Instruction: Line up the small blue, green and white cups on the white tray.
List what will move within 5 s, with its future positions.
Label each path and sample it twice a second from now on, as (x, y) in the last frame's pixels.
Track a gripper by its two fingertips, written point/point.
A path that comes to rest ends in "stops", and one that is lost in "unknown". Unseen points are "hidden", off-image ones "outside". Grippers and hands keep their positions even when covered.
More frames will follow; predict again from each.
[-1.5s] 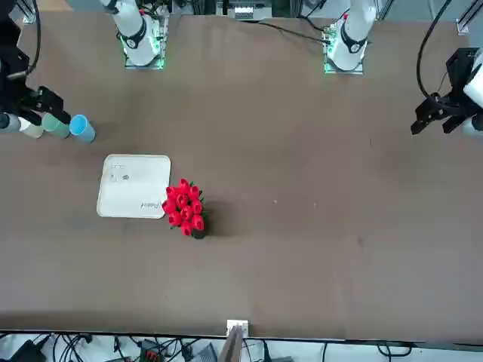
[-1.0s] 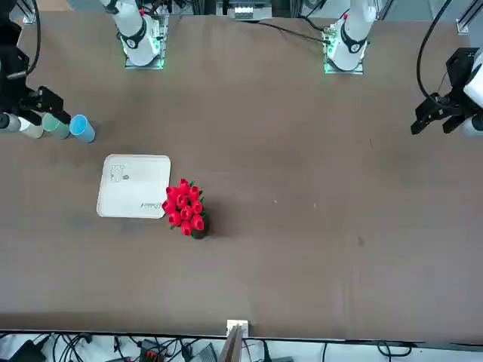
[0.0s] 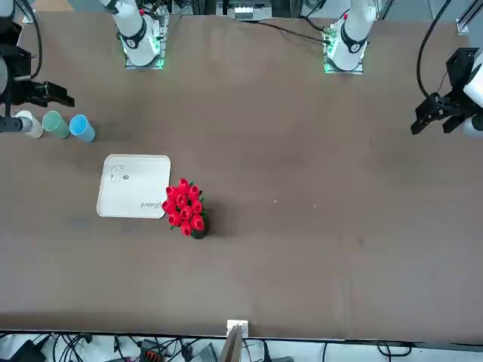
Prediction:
small blue cup: (82, 128) (82, 128) (82, 128) (82, 128) (82, 128) (82, 128) (82, 129) (82, 131) (82, 134) (102, 150) (129, 171)
left gripper: (74, 105)/(45, 106) (80, 110)/(54, 110) (87, 115)/(62, 115) (96, 123)/(74, 121) (98, 125)/(77, 124) (98, 126)/(79, 125) (96, 127)/(82, 126) (94, 129)/(82, 127) (93, 131)/(82, 129) (113, 148)/(102, 146) (141, 170)/(130, 168)

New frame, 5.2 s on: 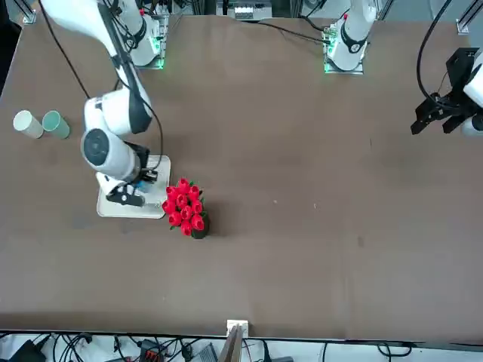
small blue cup: (142, 181) (146, 182) (150, 183) stops
left gripper: (155, 180)/(143, 179) (159, 181)/(147, 181) (163, 182)/(151, 182) (164, 182)/(150, 181) (155, 176)/(136, 174) (146, 171)/(122, 167) (118, 169)/(98, 156) (72, 170)/(62, 142) (49, 156)/(44, 127) (41, 147)/(40, 121) (48, 144)/(48, 119)

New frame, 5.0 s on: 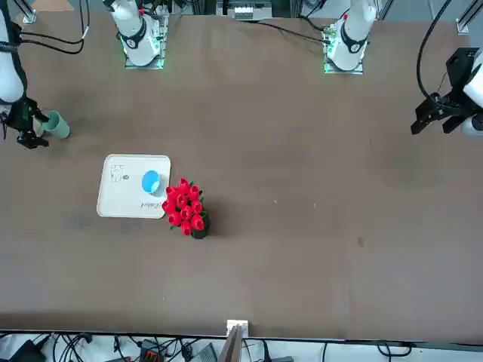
small green cup: (56, 124) (56, 124) (56, 124) (57, 123) (56, 126) (71, 144) (105, 167) (125, 181) (129, 184) stops
left gripper: (48, 144)/(48, 119) (50, 142)/(51, 119) (53, 139)/(53, 120) (57, 135)/(55, 124) (57, 138)/(52, 128) (72, 157)/(66, 147) (105, 181)/(100, 170) (125, 195)/(121, 184) (129, 198)/(126, 188) (130, 196)/(127, 186) (127, 197)/(125, 183)

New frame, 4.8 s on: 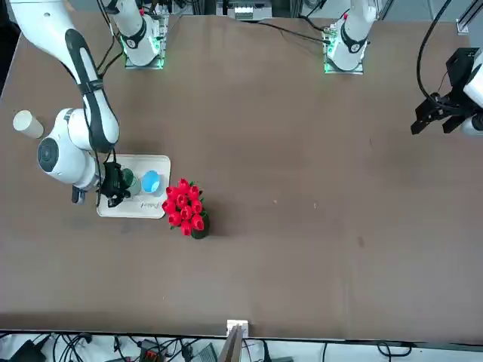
left gripper: (131, 195)/(128, 185) (124, 198)/(122, 180) (117, 200)/(117, 176) (93, 193)/(93, 164) (51, 172)/(47, 145) (30, 148)/(23, 124) (27, 137)/(19, 114) (28, 140)/(21, 118) (28, 141)/(22, 120) (30, 142)/(25, 121) (29, 137)/(26, 123)

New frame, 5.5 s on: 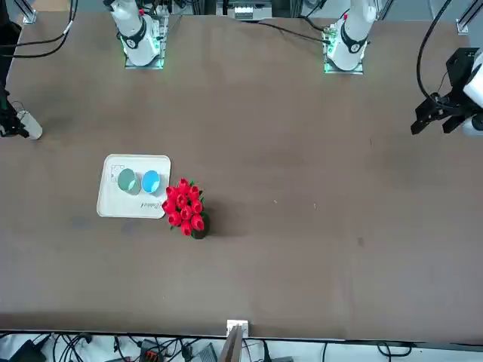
small white cup: (28, 125) (28, 127) (30, 132) (52, 148) (82, 166) (99, 174) (104, 176) stops
left gripper: (29, 136)/(23, 126) (27, 138)/(22, 128) (28, 144)/(21, 135) (50, 162)/(44, 153) (80, 181)/(76, 172) (97, 189)/(94, 180) (101, 191)/(99, 182) (103, 191)/(101, 183) (104, 192)/(104, 184) (104, 197)/(106, 181) (100, 201)/(103, 174)

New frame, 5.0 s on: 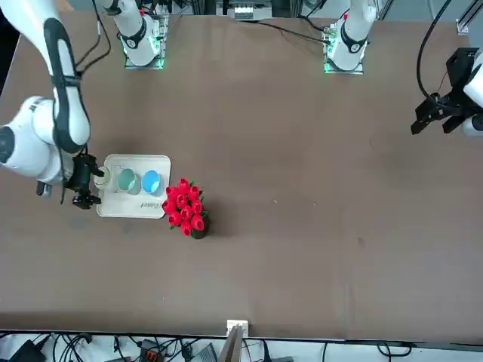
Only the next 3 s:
left gripper: (100, 201)/(103, 174) (88, 187)/(85, 158) (73, 174)/(60, 149) (53, 152)/(39, 153) (57, 146)/(26, 151) (76, 133)/(45, 140) (81, 129)/(50, 136)

